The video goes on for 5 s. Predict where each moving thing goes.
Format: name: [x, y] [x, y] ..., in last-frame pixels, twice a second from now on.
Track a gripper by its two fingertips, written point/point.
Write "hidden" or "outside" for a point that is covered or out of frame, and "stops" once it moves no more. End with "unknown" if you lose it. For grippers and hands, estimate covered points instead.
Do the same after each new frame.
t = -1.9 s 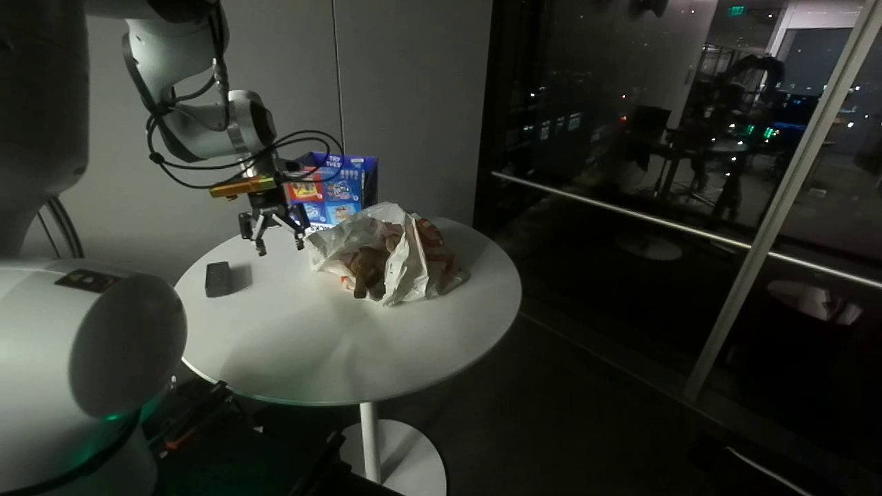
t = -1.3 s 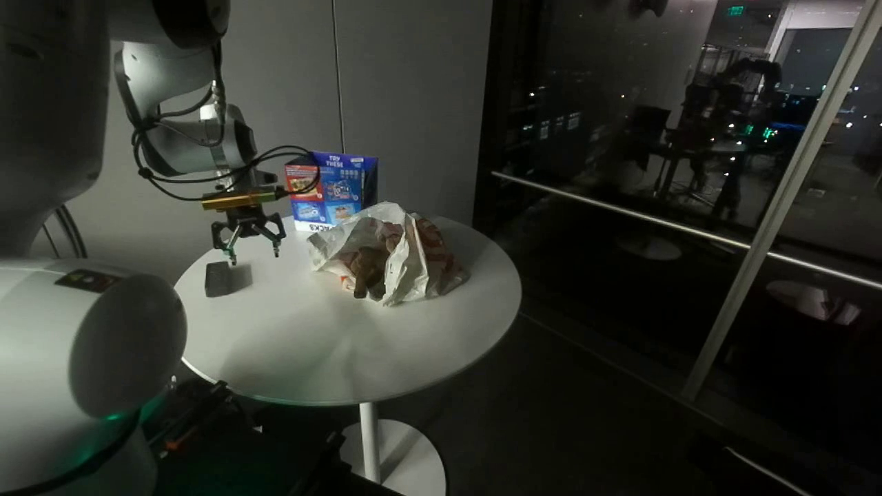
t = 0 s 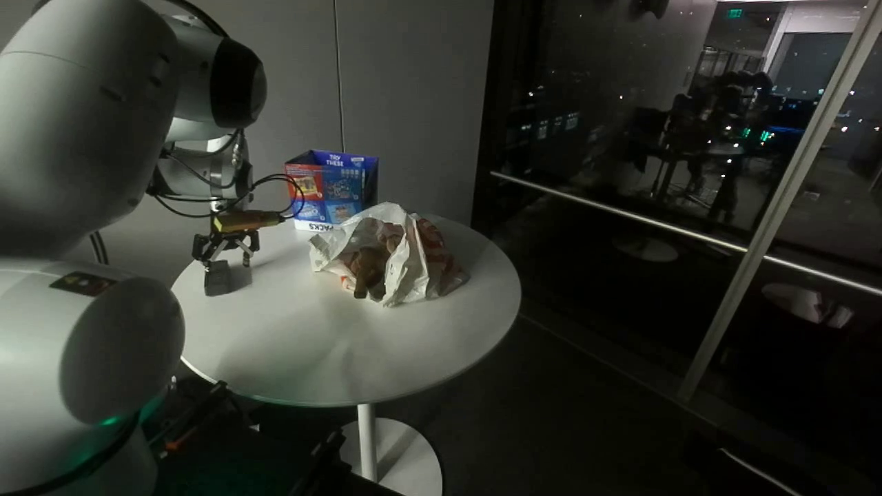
dark grey whiteboard eraser: [218, 278] [215, 278] [215, 278] [221, 273] [228, 267] [235, 261] [244, 261] [265, 276] [305, 262] [338, 244] [334, 245]
gripper: [245, 266]/[211, 273] [234, 268]/[198, 272] [229, 270]/[192, 271] [234, 278]/[197, 279] [235, 281]/[210, 283] [250, 263]/[225, 266] [264, 259]/[239, 262] [283, 277]/[261, 279] [334, 256]/[315, 257] [361, 240]/[339, 241] [346, 245]/[322, 245]

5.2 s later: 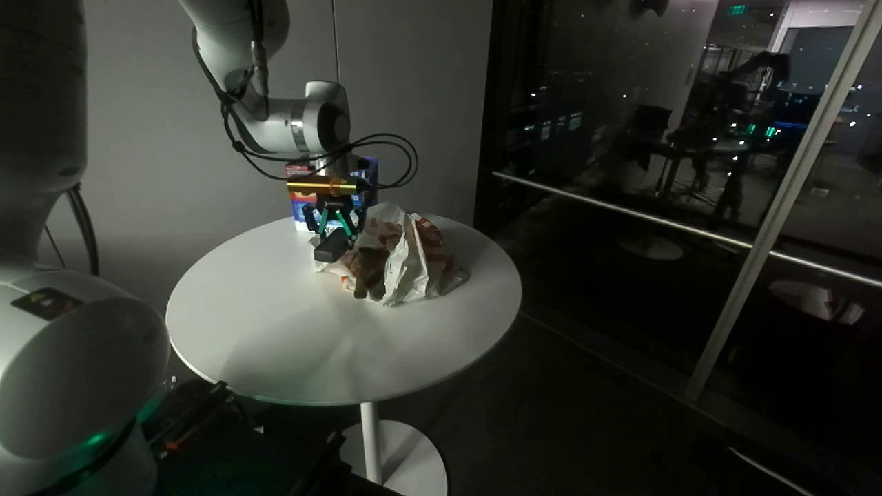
dark grey whiteboard eraser: [332, 245] [341, 246] [356, 247] [369, 258] [377, 251] [383, 248] [384, 248] [379, 251] stops
gripper: [351, 249]/[327, 248] [360, 255]/[336, 254] [376, 248]/[353, 250] [383, 253]/[361, 258] [390, 238]/[370, 248] [400, 239]/[381, 248] [405, 238]/[380, 249] [385, 234]/[355, 244] [353, 239]/[321, 247] [352, 243]/[320, 251] [342, 238]/[312, 245]

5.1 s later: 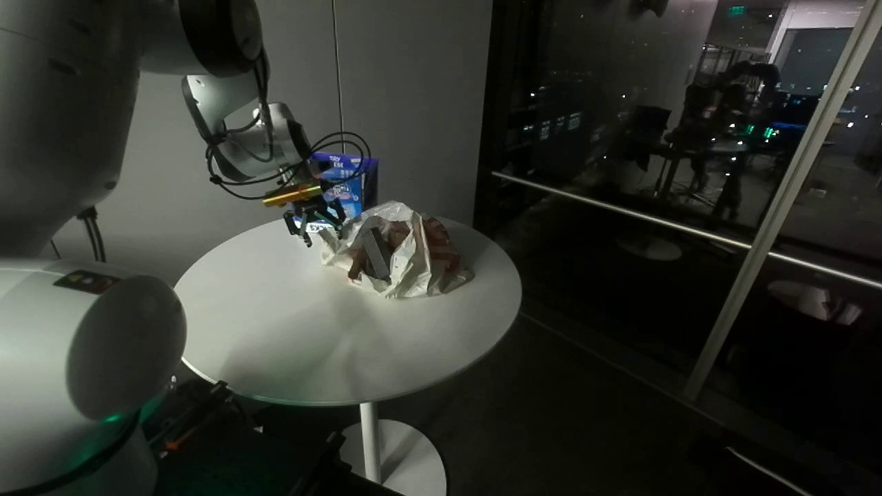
dark grey whiteboard eraser: [375, 254] [375, 254] [376, 254] [380, 258] [380, 266] [378, 272] [379, 275] [380, 278] stops
white and orange plastic bag: [397, 252] [397, 252] [398, 253] [393, 255] [379, 256] [370, 255] [369, 251] [368, 247] [357, 253] [352, 257] [351, 259]
brown plush toy: [373, 256] [373, 256] [374, 256] [377, 257] [376, 262] [372, 264] [371, 264] [371, 263] [364, 269] stops
gripper: [341, 238]/[312, 245] [341, 241]/[330, 246] [341, 244]/[338, 245] [323, 251]/[320, 252] [301, 257]/[297, 258] [293, 254]/[290, 255] [304, 238]/[301, 240] [312, 214]/[310, 216] [296, 203]/[294, 207] [286, 224]/[285, 226] [292, 223]/[290, 226]

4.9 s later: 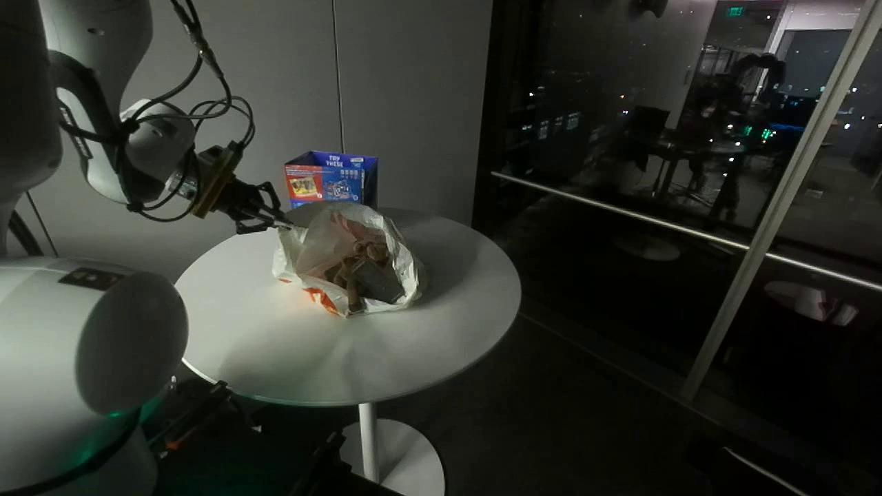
gripper: [291, 223]/[290, 226] [301, 224]/[297, 230] [301, 221]/[280, 241] [295, 223]/[264, 243] [296, 238]/[262, 249] [300, 256]/[267, 267] [316, 267]/[286, 288] [369, 264]/[333, 289] [375, 259]/[342, 287] [352, 254]/[322, 280] [343, 263]/[317, 287]

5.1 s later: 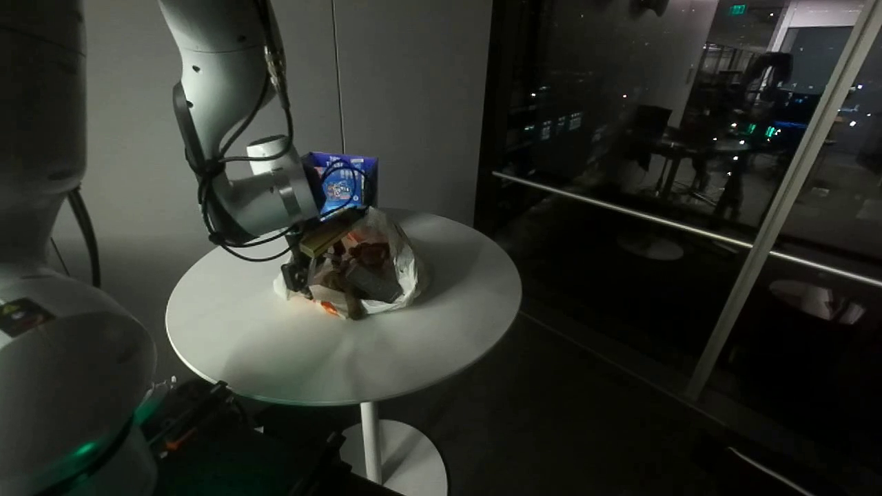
gripper: [337, 274]/[311, 297] [313, 276]/[285, 297] [326, 278]/[297, 298] [327, 277]/[301, 299] [326, 282]/[301, 303] [331, 287]/[311, 305] [326, 294]/[320, 299] [325, 298]/[321, 300] [315, 297]/[311, 299] [317, 286]/[313, 288] [342, 263]/[338, 268]

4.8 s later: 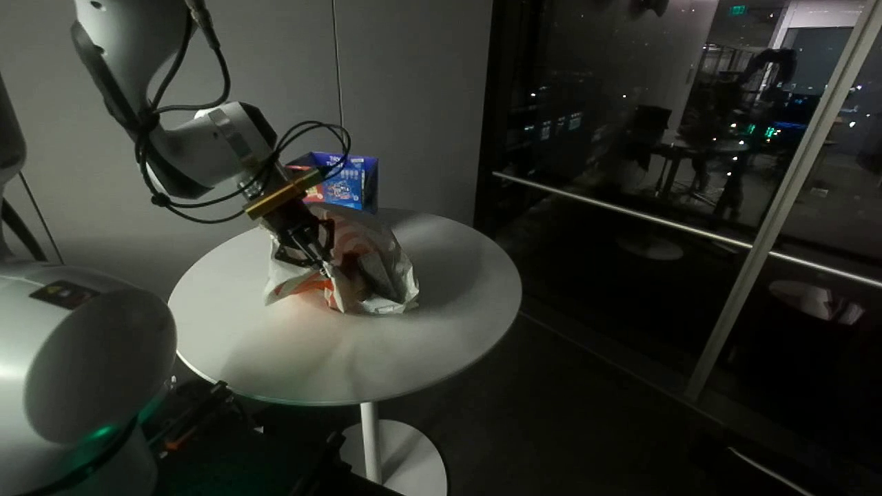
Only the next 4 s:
dark grey whiteboard eraser: [376, 284] hidden hidden hidden hidden [314, 278] [303, 282] [292, 285] [292, 285]
white and orange plastic bag: [345, 262] [349, 258] [354, 254] [337, 235] [331, 232] [325, 246] [314, 259] [302, 268] [299, 267]
brown plush toy: [357, 273] hidden hidden [356, 242] [336, 245] [316, 262] [300, 272] [286, 278] [285, 278]
gripper: [334, 273]/[330, 276] [348, 246]/[345, 251] [342, 211]/[341, 216] [320, 195]/[320, 198] [301, 196]/[300, 199] [311, 206]/[304, 220] [317, 231]/[287, 255] [295, 232]/[257, 250] [288, 218]/[248, 237]

